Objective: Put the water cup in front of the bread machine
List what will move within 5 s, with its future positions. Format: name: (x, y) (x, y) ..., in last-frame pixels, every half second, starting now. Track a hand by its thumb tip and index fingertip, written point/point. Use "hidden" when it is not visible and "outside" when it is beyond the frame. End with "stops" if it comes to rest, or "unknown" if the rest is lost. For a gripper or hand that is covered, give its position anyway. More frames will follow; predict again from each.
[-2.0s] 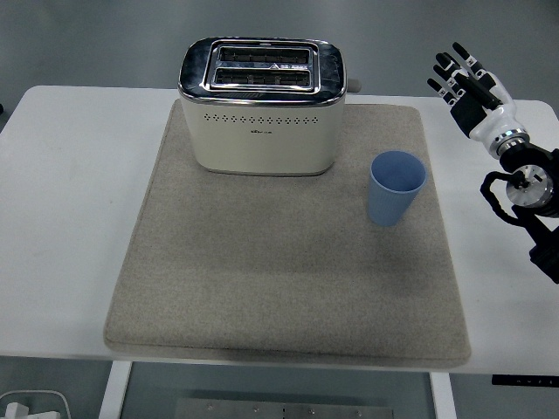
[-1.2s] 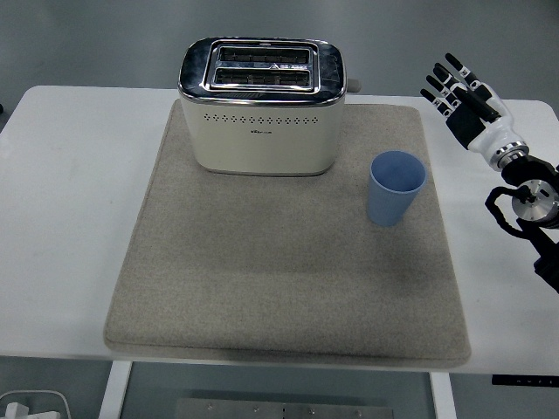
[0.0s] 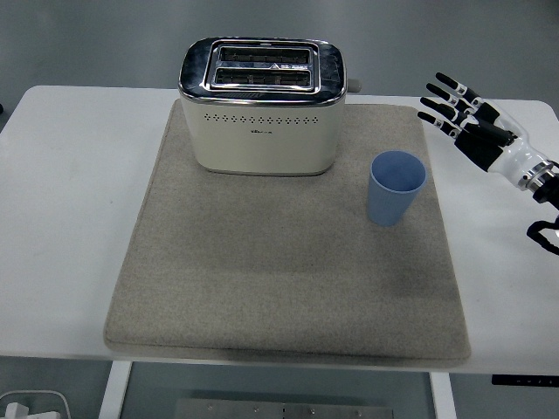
blue plastic cup: (395, 187) (395, 187) (395, 187) (395, 187) (395, 187) (392, 188) (388, 191) (381, 194) (376, 197) (371, 200) (368, 199)
black and white robot hand: (466, 127)/(437, 75) (466, 141)/(442, 93) (474, 157)/(447, 108) (467, 176)/(438, 126) (440, 188)/(418, 137) (409, 194)/(396, 143) (394, 199)/(383, 147) (382, 205)/(370, 152) (375, 210)/(362, 156) (367, 212)/(353, 158) (364, 211)/(350, 157)

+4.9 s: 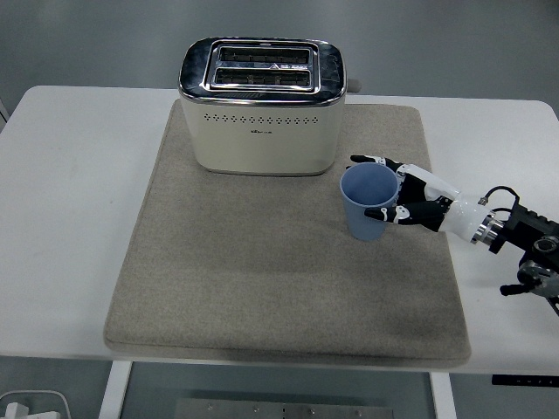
blue plastic cup: (369, 200) (364, 197) (326, 190) (276, 197) (251, 194) (253, 192) (254, 194) (253, 198) (255, 201) (259, 203) (261, 203)
black and white robot hand: (364, 212)/(351, 157) (362, 205)/(345, 155) (324, 202)/(304, 149) (274, 209)/(252, 155) (246, 205)/(228, 152) (246, 205)/(232, 152) (245, 208)/(234, 154) (245, 210)/(234, 155) (244, 210)/(233, 153) (252, 207)/(240, 149) (263, 203)/(248, 145)

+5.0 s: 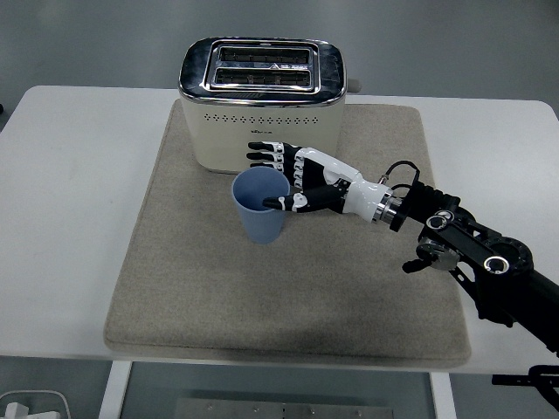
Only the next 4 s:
black and white robot hand: (263, 203)/(248, 145) (277, 192)/(260, 135) (325, 179)/(305, 121) (364, 157)/(353, 102) (388, 136)/(386, 86) (403, 114)/(388, 70) (419, 90)/(410, 57) (425, 73)/(418, 46) (435, 69)/(428, 43)

